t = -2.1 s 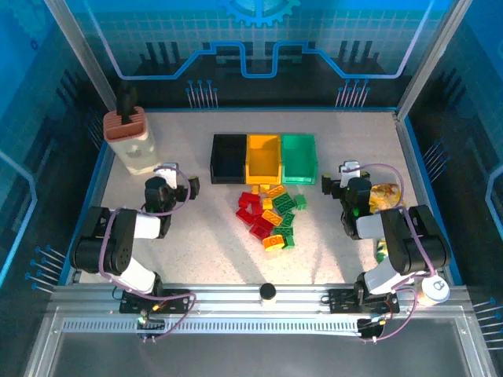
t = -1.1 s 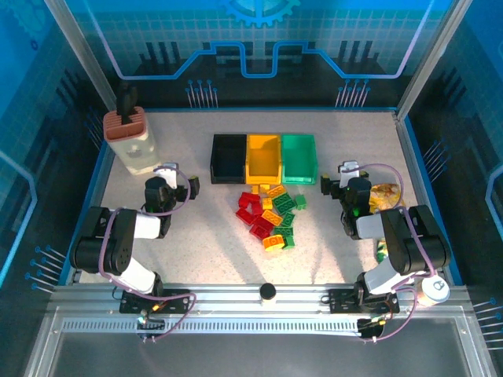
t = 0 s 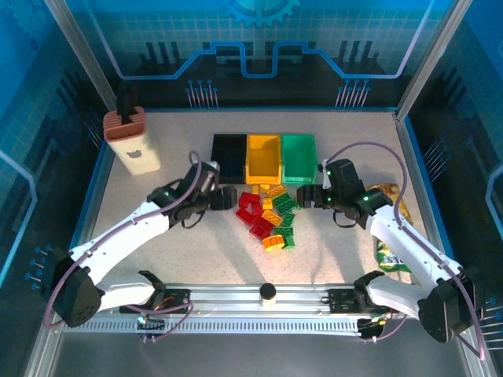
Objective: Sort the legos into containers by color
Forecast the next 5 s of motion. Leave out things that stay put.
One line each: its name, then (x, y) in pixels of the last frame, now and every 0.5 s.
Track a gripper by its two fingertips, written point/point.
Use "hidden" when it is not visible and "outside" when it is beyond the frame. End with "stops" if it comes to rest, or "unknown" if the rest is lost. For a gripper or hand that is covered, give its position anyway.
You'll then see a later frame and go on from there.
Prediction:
small green brick: (300, 202) (300, 202) (300, 202) (300, 202) (300, 202) (301, 202) hidden hidden hidden (292, 163) (292, 163)
robot's left gripper: (209, 196)/(232, 195) (215, 218)/(234, 217) (216, 218)/(235, 216) (216, 215)/(235, 214) (216, 213)/(234, 212) (216, 213)/(234, 212) (216, 212)/(234, 211) (215, 213)/(233, 212) (215, 217)/(233, 217) (223, 220)/(239, 220) (234, 227)/(250, 228)
robot's right gripper: (302, 194)/(327, 193) (302, 214)/(321, 213) (291, 199)/(307, 198) (293, 199)/(306, 198) (295, 199)/(307, 198) (299, 201)/(309, 200) (300, 202)/(308, 201) (297, 170)/(305, 169) (295, 156)/(303, 155) (282, 171)/(302, 167) (287, 233)/(302, 230)

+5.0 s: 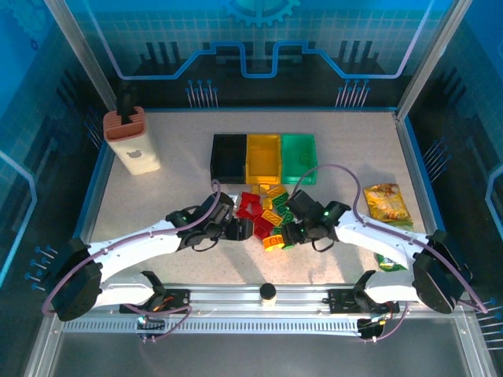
small green brick: (288, 243) hidden hidden hidden hidden (303, 159) stops
robot's left gripper: (235, 227)/(250, 229) (239, 236)/(253, 239) (239, 236)/(253, 239) (239, 236)/(254, 239) (239, 235)/(253, 239) (253, 229)/(267, 236) (262, 238)/(275, 248) (263, 240)/(275, 250) (267, 238)/(276, 246) (269, 216)/(276, 221) (259, 150)/(266, 152)
robot's right gripper: (288, 237)/(303, 233) (284, 248)/(298, 245) (288, 245)/(297, 244) (304, 196)/(312, 196) (295, 160)/(310, 160) (290, 170)/(312, 168) (301, 198)/(323, 197) (305, 208)/(327, 207) (307, 209)/(329, 209) (312, 208)/(333, 208) (312, 211)/(332, 211)

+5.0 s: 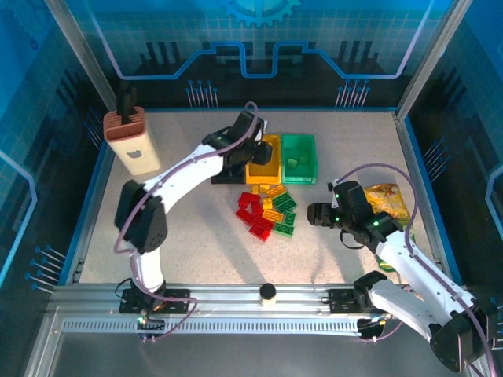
long red brick: (245, 216) (245, 216) (245, 216) (245, 216) (244, 217) (240, 220) (233, 216) (227, 182) (230, 159) (226, 159) (226, 159)
robot's left gripper: (258, 152)/(266, 154) (250, 152)/(270, 155) (221, 184)/(239, 185) (209, 214)/(226, 213) (229, 213)/(246, 212) (237, 215)/(250, 215) (231, 218)/(237, 218) (224, 166)/(230, 166) (223, 149)/(234, 148) (208, 167)/(227, 164) (181, 198)/(200, 194)
robot's right gripper: (312, 211)/(332, 211) (308, 212)/(329, 212) (285, 209)/(301, 204) (259, 205)/(271, 201) (279, 198)/(292, 196) (297, 199)/(311, 199) (298, 201)/(312, 201) (296, 207)/(308, 207) (291, 212)/(304, 211) (274, 213)/(291, 208) (234, 210)/(250, 205)

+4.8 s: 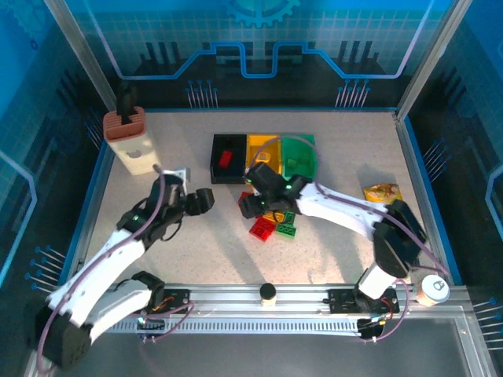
small red brick: (244, 203) hidden hidden hidden hidden hidden hidden hidden (235, 170) stops
robot's left gripper: (190, 197)/(210, 194) (178, 206)/(198, 202) (177, 207)/(197, 203) (177, 208)/(196, 203) (177, 209)/(195, 204) (175, 213)/(193, 208) (178, 221)/(196, 217) (183, 224)/(201, 221) (210, 225)/(228, 226) (239, 227)/(258, 233) (253, 227)/(270, 236)
robot's right gripper: (247, 208)/(262, 202) (233, 209)/(247, 205) (232, 206)/(249, 203) (237, 203)/(248, 201) (235, 207)/(242, 205) (211, 162)/(219, 159) (222, 159)/(229, 157) (218, 162)/(236, 156) (225, 159)/(247, 151) (263, 192)/(287, 185) (286, 205)/(313, 201)

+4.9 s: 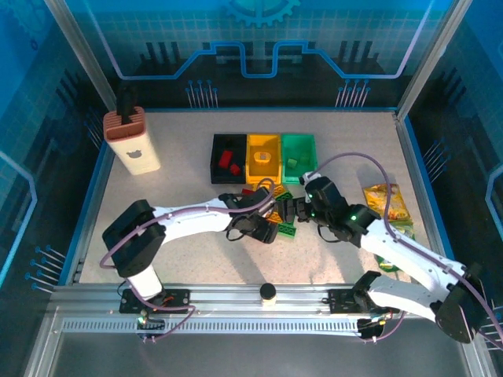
long red brick: (259, 232) hidden hidden hidden hidden hidden hidden hidden hidden (226, 171) (226, 172)
robot's left gripper: (252, 227)/(270, 235) (253, 227)/(270, 236) (251, 227)/(269, 239) (247, 227)/(268, 240) (243, 224)/(265, 237) (242, 226)/(262, 237) (245, 227)/(258, 235) (217, 182)/(232, 182) (214, 154)/(232, 151) (215, 159)/(240, 157) (208, 195)/(231, 194)
robot's right gripper: (283, 204)/(310, 200) (291, 208)/(318, 205) (293, 208)/(320, 205) (292, 207)/(319, 205) (291, 207)/(318, 204) (293, 207)/(320, 205) (295, 207)/(322, 206) (297, 206)/(324, 204) (297, 211)/(323, 209) (295, 225)/(320, 220) (280, 234)/(301, 224)

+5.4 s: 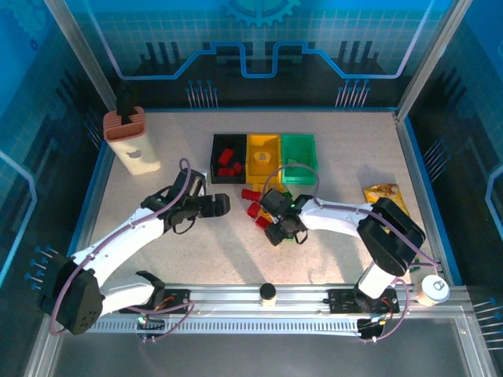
long green brick: (286, 233) (288, 240) (295, 200) (302, 159) (300, 162) (299, 167) stops
green brick: hidden hidden hidden (282, 219) (282, 219) (282, 219) (282, 219) hidden hidden hidden (296, 165)
long red brick: (266, 225) (266, 225) (266, 225) (266, 225) (266, 225) (266, 225) (266, 225) (266, 225) (254, 231) stops
robot's left gripper: (202, 206)/(225, 204) (200, 206)/(223, 204) (199, 207)/(221, 205) (207, 222)/(229, 221) (213, 226)/(235, 227) (223, 227)/(245, 230) (238, 222)/(258, 225) (238, 212)/(256, 213) (225, 217)/(243, 217) (224, 217)/(242, 217) (230, 232)/(249, 232)
robot's right gripper: (275, 236)/(289, 226) (279, 236)/(285, 230) (279, 207)/(286, 203) (296, 150)/(304, 150) (290, 147)/(305, 146) (292, 149)/(313, 147) (292, 196)/(311, 193) (279, 220)/(294, 216) (280, 219)/(290, 217) (294, 182)/(301, 181) (290, 157)/(312, 156)

